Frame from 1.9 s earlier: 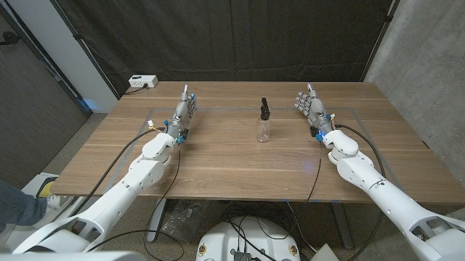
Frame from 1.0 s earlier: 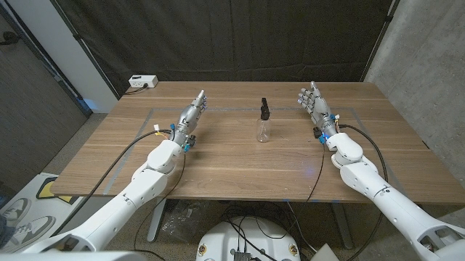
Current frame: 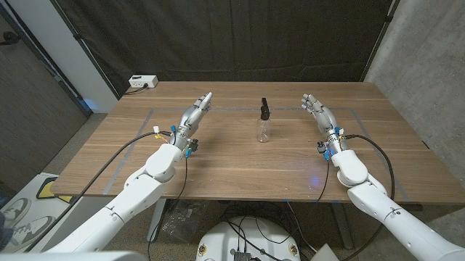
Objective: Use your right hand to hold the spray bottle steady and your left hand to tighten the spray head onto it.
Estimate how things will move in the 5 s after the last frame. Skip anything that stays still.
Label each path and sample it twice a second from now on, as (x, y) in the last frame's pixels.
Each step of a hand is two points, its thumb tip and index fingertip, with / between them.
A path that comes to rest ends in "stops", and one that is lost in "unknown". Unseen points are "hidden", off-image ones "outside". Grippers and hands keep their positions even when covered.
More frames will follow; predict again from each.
left robot hand: (211, 93)/(209, 94) (213, 93)/(211, 91) (212, 96)/(210, 91) (212, 98)/(211, 92) (213, 98)/(213, 92) (214, 99)/(214, 92) (216, 99)/(215, 93) (217, 99)/(216, 93) (218, 97)/(217, 92) (219, 95)/(218, 90) (227, 91)/(223, 86)
right robot hand: (310, 95)/(304, 95) (299, 113)/(298, 110) (283, 128)/(290, 118) (268, 135)/(281, 119) (259, 136)/(273, 116) (253, 135)/(268, 116) (249, 133)/(263, 118) (247, 132)/(260, 119) stops

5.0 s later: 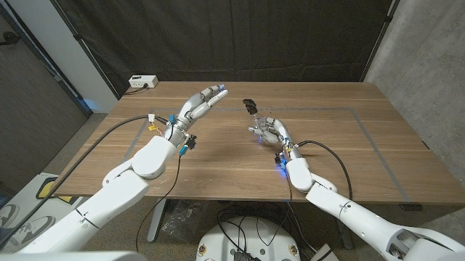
clear spray bottle with black head: (257, 122) (259, 120) (263, 119) (264, 119) (263, 122) (262, 124) (266, 126) (270, 128) (269, 130) (267, 130) (265, 129)
left robot hand: (227, 91)/(223, 86) (243, 91)/(232, 79) (253, 96)/(241, 79) (263, 102)/(251, 80) (261, 97)/(255, 71) (251, 103)/(251, 75) (243, 109)/(252, 82) (243, 103)/(259, 82) (248, 102)/(270, 82) (254, 105)/(279, 88) (256, 106)/(280, 91)
right robot hand: (248, 129)/(259, 119) (250, 128)/(259, 118) (253, 127)/(263, 116) (255, 127)/(266, 115) (254, 130)/(264, 118) (252, 131)/(264, 121) (258, 133)/(267, 125) (261, 135)/(270, 128) (260, 137)/(262, 129) (256, 136)/(258, 128) (255, 135)/(256, 128)

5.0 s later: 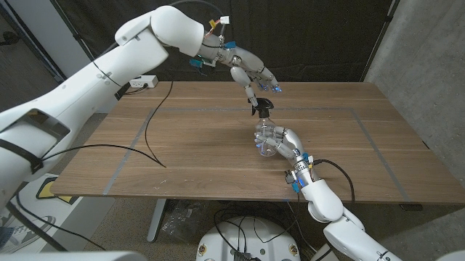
left robot hand: (256, 106)/(280, 91) (257, 107)/(280, 93) (258, 109)/(279, 96) (257, 110)/(277, 99) (258, 111)/(276, 102) (260, 111)/(273, 105) (262, 112)/(272, 107) (262, 113)/(274, 108) (266, 113)/(280, 109) (269, 114)/(284, 109) (270, 115)/(285, 110)
right robot hand: (255, 135)/(256, 128) (254, 134)/(255, 127) (252, 134)/(254, 127) (251, 133)/(254, 127) (251, 133)/(254, 126) (252, 133)/(254, 126) (252, 134)/(254, 127) (252, 135)/(253, 128) (250, 135)/(251, 127) (245, 137)/(246, 128) (244, 138)/(244, 129)

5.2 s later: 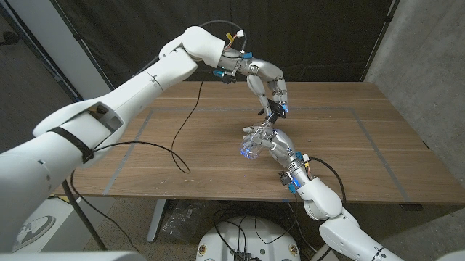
clear spray bottle with black head: (262, 131) (261, 131) (258, 131) (258, 131) (258, 132) (254, 133) (246, 135) (241, 134) (242, 132) (245, 132) (248, 133)
left robot hand: (270, 115)/(286, 110) (268, 115)/(285, 110) (265, 115)/(282, 111) (263, 114)/(281, 109) (271, 111)/(288, 108) (281, 108)/(295, 105) (290, 104)/(296, 102) (285, 108)/(291, 104) (271, 108)/(284, 103) (259, 104)/(278, 99) (251, 100)/(272, 98)
right robot hand: (243, 138)/(243, 129) (241, 136)/(243, 127) (239, 136)/(239, 126) (238, 135)/(239, 126) (240, 135)/(241, 125) (238, 138)/(239, 127) (232, 144)/(232, 130) (227, 145)/(230, 129) (228, 143)/(231, 129) (231, 142)/(234, 129) (234, 142)/(236, 129)

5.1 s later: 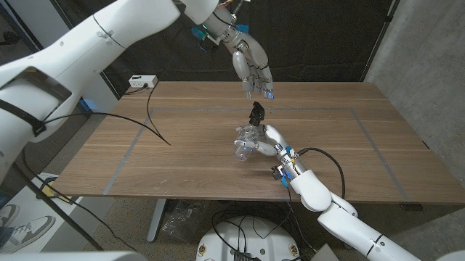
left robot hand: (249, 99)/(271, 98) (254, 101)/(276, 101) (257, 103)/(278, 105) (258, 104)/(275, 108) (257, 104)/(272, 109) (256, 104)/(269, 110) (255, 105)/(267, 110) (258, 105)/(269, 109) (264, 106)/(274, 108) (269, 105)/(278, 108) (270, 103)/(280, 107)
right robot hand: (235, 142)/(236, 129) (233, 143)/(235, 129) (233, 142)/(234, 128) (233, 141)/(235, 128) (233, 140)/(235, 126) (233, 139)/(235, 125) (232, 137)/(235, 124) (233, 136)/(236, 122) (235, 135)/(237, 121) stops

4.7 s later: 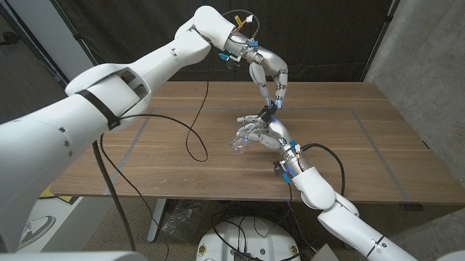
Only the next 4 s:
left robot hand: (270, 105)/(279, 107) (270, 102)/(281, 107) (269, 98)/(290, 96) (267, 92)/(279, 87) (272, 90)/(274, 82) (271, 90)/(268, 79) (253, 89)/(247, 78) (237, 92)/(231, 81) (232, 102)/(226, 91)
right robot hand: (236, 133)/(237, 120) (237, 132)/(238, 118) (234, 134)/(235, 120) (232, 137)/(234, 121) (231, 138)/(237, 120) (232, 138)/(240, 119) (232, 139)/(242, 120) (235, 139)/(246, 122) (237, 139)/(249, 125)

